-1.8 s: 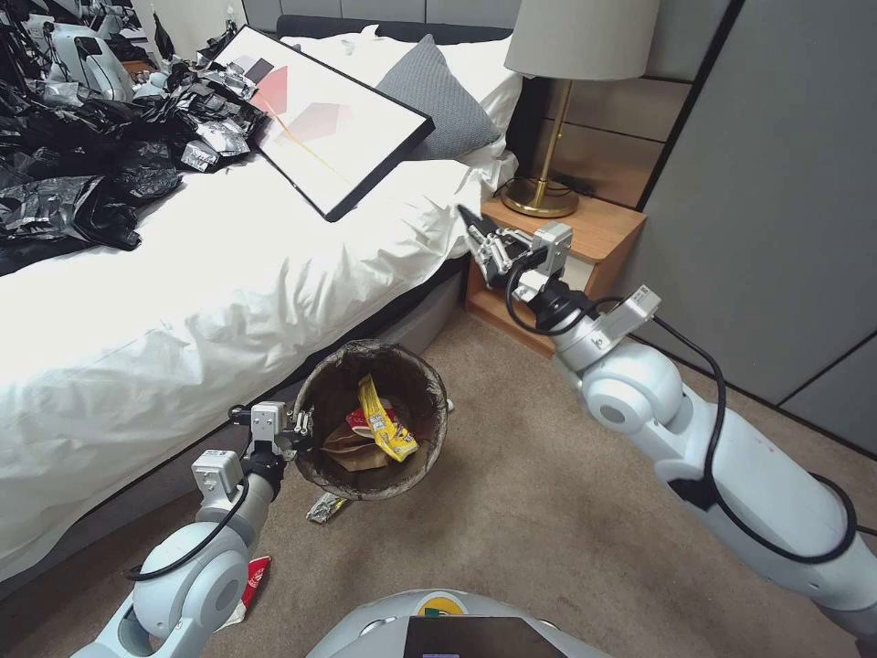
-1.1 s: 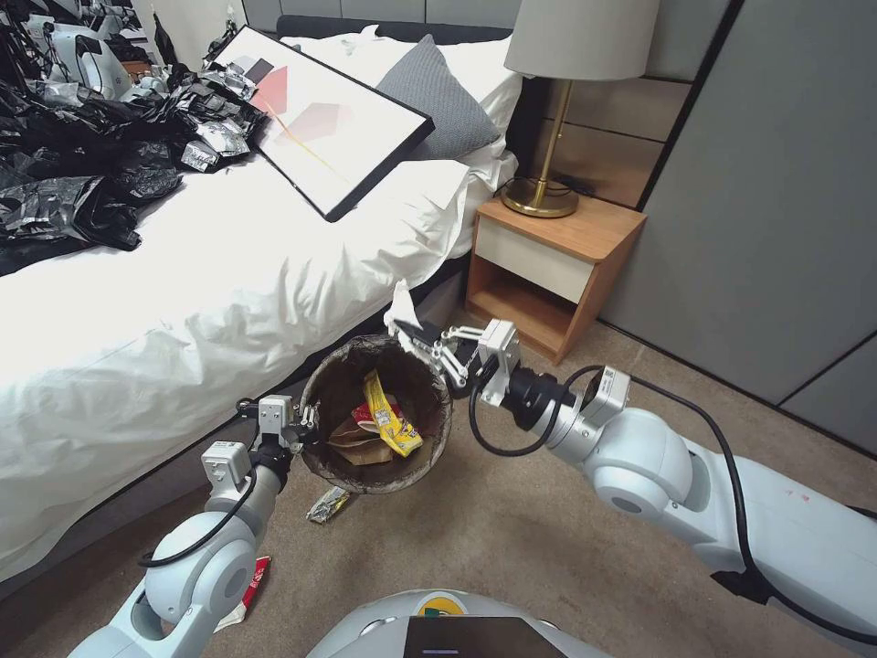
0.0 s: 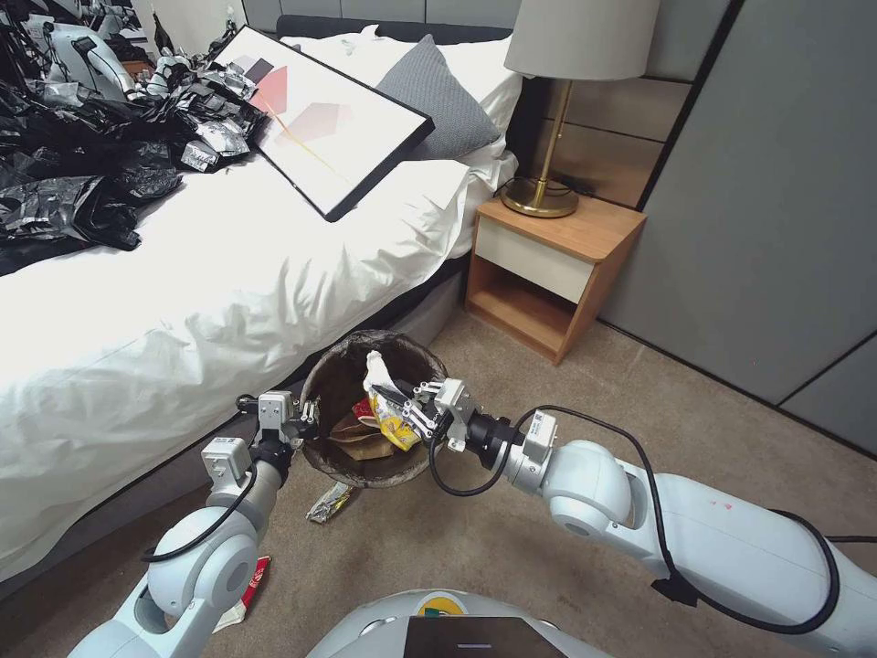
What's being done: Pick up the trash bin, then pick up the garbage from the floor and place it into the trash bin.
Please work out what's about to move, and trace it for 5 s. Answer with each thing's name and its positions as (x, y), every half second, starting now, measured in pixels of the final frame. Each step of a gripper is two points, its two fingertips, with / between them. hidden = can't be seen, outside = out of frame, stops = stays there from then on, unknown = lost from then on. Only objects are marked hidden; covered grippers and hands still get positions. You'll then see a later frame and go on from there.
crumpled white tissue: (378, 376) (377, 428) (388, 455) (386, 458) stops
clear plastic bottle with green label: hidden hidden hidden (426, 415) (426, 415) (426, 415) (435, 416) (449, 418) (464, 421) (478, 424) (483, 434)
silver and yellow foil snack wrapper: (336, 498) (336, 498) (336, 498) (336, 498) (336, 498) (336, 498) (342, 495) (354, 489) (368, 484) (383, 478) (384, 490)
robot's right gripper: (388, 383)/(383, 390) (387, 369)/(362, 404) (396, 357)/(357, 410) (492, 272)/(441, 297) (593, 275)/(533, 285) (614, 324)/(552, 329) (609, 366)/(546, 366) (605, 364)/(543, 365) (606, 365)/(543, 365) (612, 364)/(549, 364) (615, 369)/(552, 367)

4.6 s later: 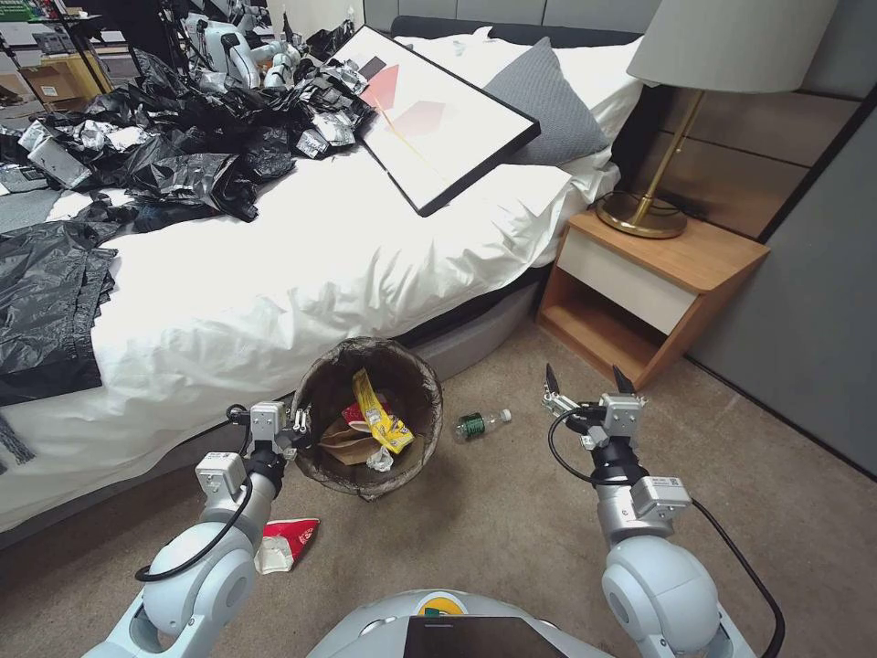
crumpled white tissue: (380, 459) (382, 464) (385, 468) stops
clear plastic bottle with green label: (481, 425) (483, 437) (486, 449) (488, 461) stops
silver and yellow foil snack wrapper: (386, 477) (384, 493) (381, 509) (378, 525) stops
robot's right gripper: (612, 365)/(549, 364) (615, 370)/(552, 367) (617, 366)/(554, 362) (618, 363)/(555, 359) (614, 363)/(552, 365) (555, 348)/(509, 369) (523, 363)/(496, 399) (496, 388)/(483, 429) (492, 421)/(485, 462) (497, 435)/(489, 474) (504, 439)/(496, 477)

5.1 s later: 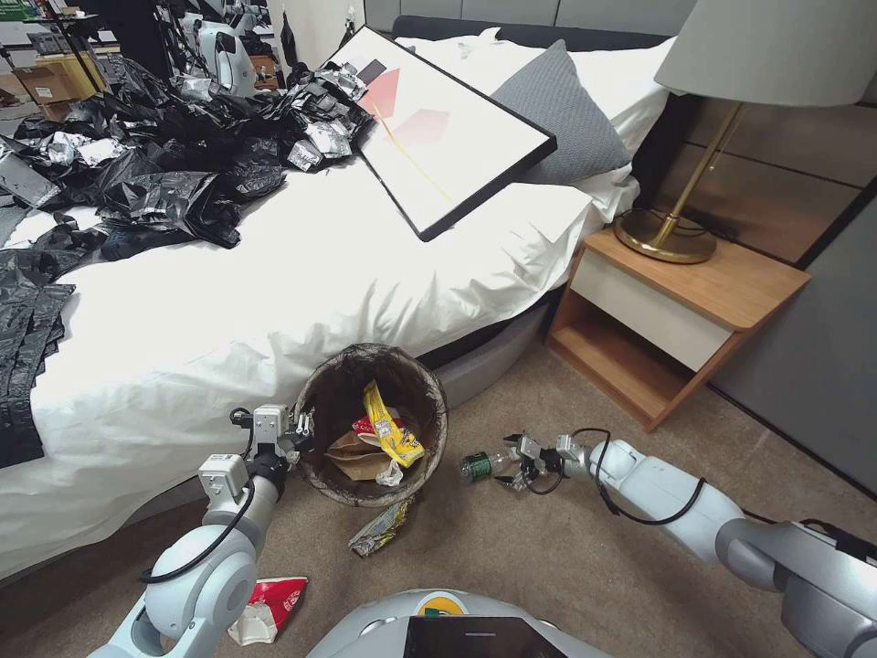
clear plastic bottle with green label: (488, 465) (486, 460) (484, 456) (482, 453) (478, 442) (467, 402) (478, 373) (494, 341) (480, 286) (436, 282) (392, 331)
robot's right gripper: (505, 439)/(496, 477) (503, 438)/(494, 474) (495, 442)/(489, 469) (487, 450)/(484, 464) (486, 443)/(483, 455) (472, 407)/(467, 418) (481, 364)/(474, 375) (508, 354)/(499, 365) (495, 281)/(482, 293) (447, 293)/(433, 307) (404, 335)/(392, 352)

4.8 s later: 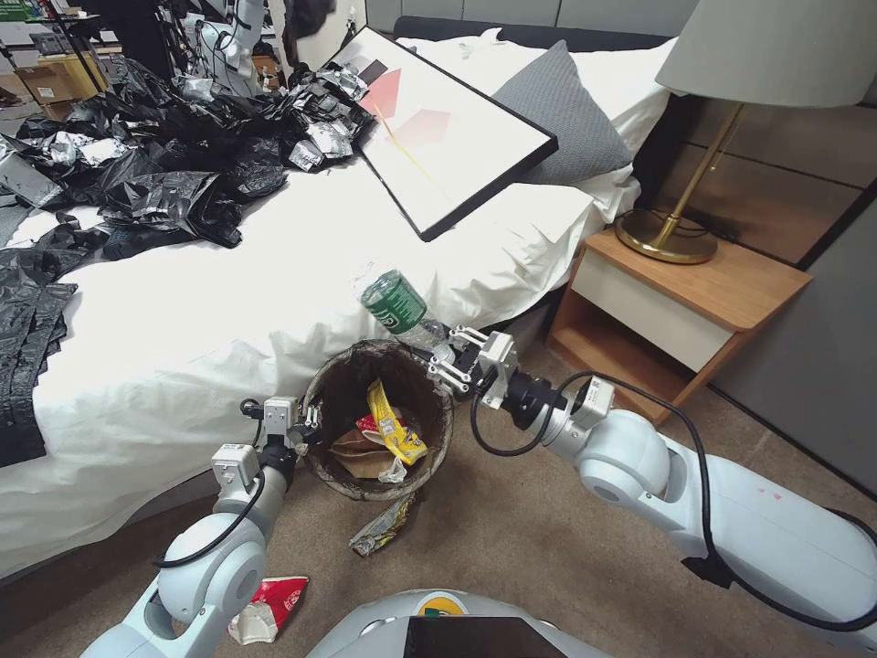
round trash bin with dark liner: (377, 419) (377, 419) (377, 418) (376, 418) (375, 418) (375, 419) (374, 420) (375, 421) (376, 426) (378, 443) (378, 450)
clear plastic bottle with green label: (406, 315) (373, 354) (363, 379) (377, 399) (394, 415) (403, 421) (410, 426) (410, 426) (410, 429) (411, 440) (409, 446)
robot's left gripper: (323, 385)/(325, 385) (322, 384)/(324, 384) (321, 384)/(324, 384) (321, 383)/(323, 383) (320, 382)/(322, 382) (320, 385)/(322, 385) (319, 389)/(321, 389) (318, 393)/(321, 393) (320, 397)/(322, 397) (321, 413)/(324, 413) (320, 418)/(323, 418)
robot's right gripper: (420, 321)/(407, 338) (387, 357)/(376, 375) (374, 385)/(364, 403) (378, 378)/(360, 407) (389, 365)/(356, 418) (421, 307)/(378, 351) (540, 263)/(485, 283) (624, 332)/(560, 338) (624, 365)/(559, 366) (618, 364)/(554, 365) (616, 363)/(552, 364)

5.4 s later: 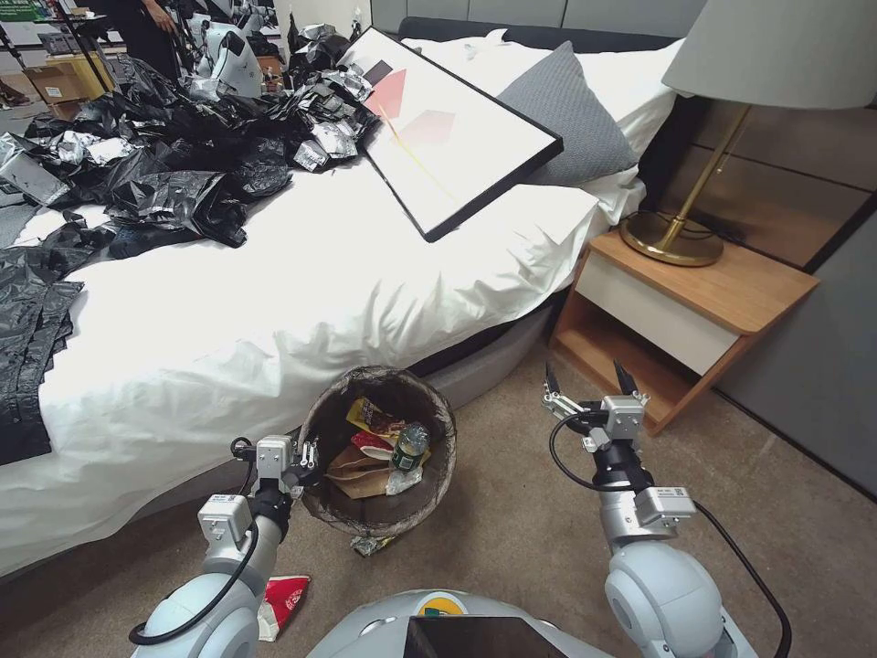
round trash bin with dark liner: (378, 451) (376, 448) (375, 446) (375, 441) (375, 443) (375, 442) (374, 441) (373, 440) (373, 440) (371, 435) (377, 433)
silver and yellow foil snack wrapper: (384, 528) (385, 512) hidden hidden hidden hidden hidden (478, 478) stops
robot's right gripper: (613, 362)/(549, 363) (614, 363)/(550, 363) (615, 362)/(551, 362) (617, 361)/(552, 360) (613, 362)/(549, 362) (609, 362)/(546, 363) (606, 364)/(543, 364) (610, 363)/(546, 364) (592, 357)/(536, 372) (549, 364)/(512, 394) (520, 402)/(497, 441)

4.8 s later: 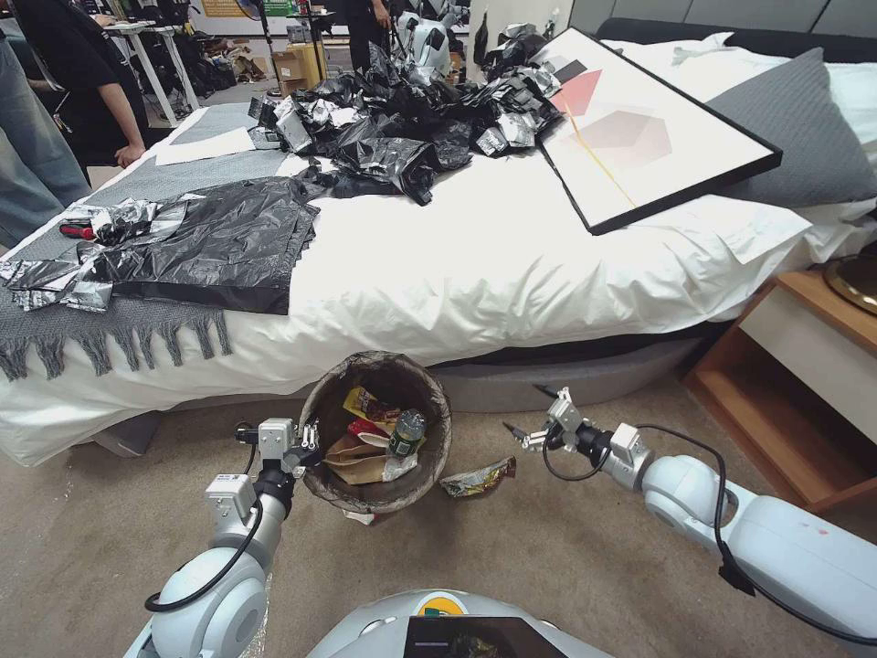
silver and yellow foil snack wrapper: (478, 478) (478, 478) (478, 478) (478, 478) (478, 474) (478, 475) (471, 463) (468, 442) (485, 399) (508, 329) (468, 277)
robot's right gripper: (530, 390)/(503, 428) (494, 410)/(477, 450) (480, 426)/(466, 467) (481, 445)/(468, 485) (491, 455)/(478, 492) (490, 459)/(478, 492) (484, 462)/(478, 475) (479, 460)/(479, 460) (488, 406)/(488, 406) (516, 353)/(516, 353) (472, 290)/(472, 291)

